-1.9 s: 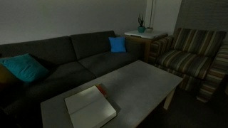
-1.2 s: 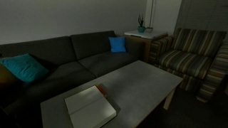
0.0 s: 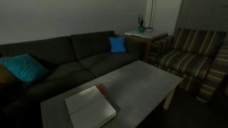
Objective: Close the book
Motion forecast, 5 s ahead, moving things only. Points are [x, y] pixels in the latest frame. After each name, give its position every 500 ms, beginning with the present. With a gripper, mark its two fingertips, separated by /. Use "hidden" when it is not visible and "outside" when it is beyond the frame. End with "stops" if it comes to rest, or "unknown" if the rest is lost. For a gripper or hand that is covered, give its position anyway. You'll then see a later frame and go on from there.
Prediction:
gripper: outside outside [30, 15]/[14, 8] [48, 47]/[35, 35] [51, 49]/[39, 38] [53, 53]/[41, 42] [67, 67]/[57, 57] [68, 75]/[59, 64] [75, 71]/[67, 64] [75, 76]/[68, 69] [77, 78]/[70, 71]

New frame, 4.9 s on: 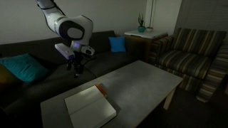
gripper: [77, 77]/[70, 70] [83, 86]/[77, 79] [83, 90]/[78, 82] [79, 91]/[74, 83] [72, 97]/[68, 88] [65, 99]/[62, 90] [60, 97]/[57, 87] [55, 96]/[52, 88] [55, 96]/[54, 93] [57, 97]/[57, 97] [61, 98]/[61, 98]

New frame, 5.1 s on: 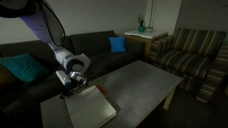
black and yellow book with white pages: [90, 107] [90, 107] [90, 107] [90, 107] [90, 108] [92, 108] [94, 109] [98, 110] [102, 110] [106, 111] [106, 111]
gripper: [62, 98]/[62, 98] [65, 97]/[65, 97] [65, 98]/[65, 98] [66, 100]/[66, 100] [66, 100]/[66, 100] [67, 100]/[67, 100] [70, 100]/[70, 100] [76, 99]/[76, 99] [82, 97]/[82, 97] [86, 96]/[86, 96] [85, 98]/[85, 98]

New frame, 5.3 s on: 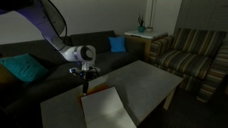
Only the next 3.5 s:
black and yellow book with white pages: [106, 111] [106, 110] [106, 110] [107, 111] [110, 115] [113, 120] stops
gripper: [85, 98]/[85, 98] [88, 97]/[88, 97] [89, 96]/[89, 96] [87, 101]/[87, 101] [88, 107]/[88, 107] [89, 113]/[89, 113] [94, 99]/[94, 99] [95, 83]/[95, 83]

